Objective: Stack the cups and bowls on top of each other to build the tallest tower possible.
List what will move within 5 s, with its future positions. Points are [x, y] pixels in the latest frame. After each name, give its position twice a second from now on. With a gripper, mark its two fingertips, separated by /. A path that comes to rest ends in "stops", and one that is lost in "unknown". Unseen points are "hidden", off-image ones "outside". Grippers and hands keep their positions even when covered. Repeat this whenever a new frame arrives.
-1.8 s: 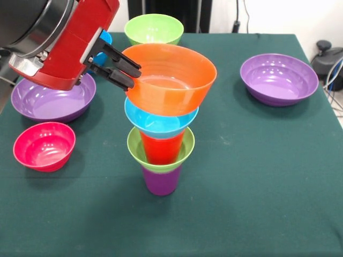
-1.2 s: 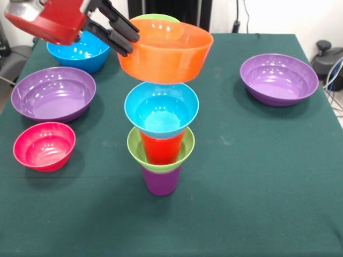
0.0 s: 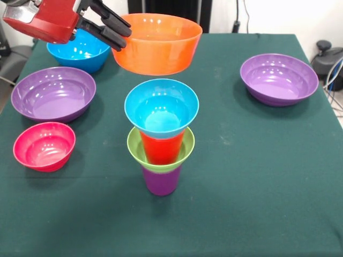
orange bowl: [156, 44] [150, 50] [153, 54] [163, 54] [162, 55] [161, 57] [161, 59] [165, 61] [167, 61] [167, 62] [168, 65]
gripper: [128, 33]/[128, 33] [122, 41]/[122, 41] [126, 47]/[126, 47] [139, 48]/[139, 48] [140, 48]/[140, 48] [135, 51]/[135, 51] [134, 55]/[134, 55] [139, 56]/[139, 56] [141, 57]/[141, 57] [142, 57]/[142, 57] [143, 60]/[143, 60]

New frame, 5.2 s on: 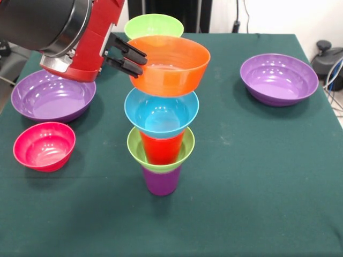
orange bowl: [169, 66] [169, 69] [170, 84] [173, 90] [176, 95] [176, 94] [174, 95] stops
small light blue bowl: [161, 109] [161, 109] [161, 109] [165, 108] [173, 106] stops
gripper: [144, 62]/[144, 62] [145, 67]/[145, 67] [144, 80]/[144, 80] [150, 88]/[150, 88] [154, 95]/[154, 95] [155, 97]/[155, 97] [152, 100]/[152, 100] [153, 101]/[153, 101] [151, 101]/[151, 101] stops

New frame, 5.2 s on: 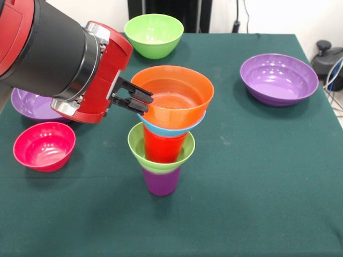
orange bowl: [173, 97] [172, 96] [171, 97] [171, 97] [171, 97] [171, 97] [171, 97] [172, 96] [196, 94] [260, 97] [264, 102]
small light blue bowl: [170, 108] [170, 108] [170, 108] [170, 108] [170, 108] [170, 108] [170, 108] [171, 107] [190, 104] [250, 108] [262, 114]
red cup: [165, 138] [165, 138] [165, 138] [165, 138] [165, 138] [165, 138] [165, 138] [165, 138] [179, 133] [222, 126] [214, 124]
small green bowl: [161, 146] [161, 146] [161, 146] [161, 146] [161, 146] [161, 146] [161, 146] [161, 146] [171, 143] [208, 138] [207, 138]
purple cup: [161, 173] [161, 173] [161, 173] [161, 173] [161, 173] [161, 173] [161, 173] [161, 173] [165, 170] [182, 160] [185, 166]
gripper: [150, 101]/[150, 101] [149, 102]/[149, 102] [148, 101]/[148, 101] [148, 101]/[148, 101] [148, 101]/[148, 101] [147, 101]/[147, 101] [147, 101]/[147, 101] [147, 101]/[147, 101] [153, 87]/[140, 115] stops

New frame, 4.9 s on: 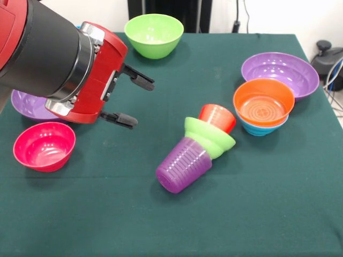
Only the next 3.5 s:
gripper: [152, 87]/[139, 115] [148, 85]/[135, 113] [145, 84]/[132, 113] [145, 84]/[132, 112] [137, 82]/[124, 111] [120, 77]/[107, 106] [112, 73]/[99, 102] [114, 75]/[101, 104]

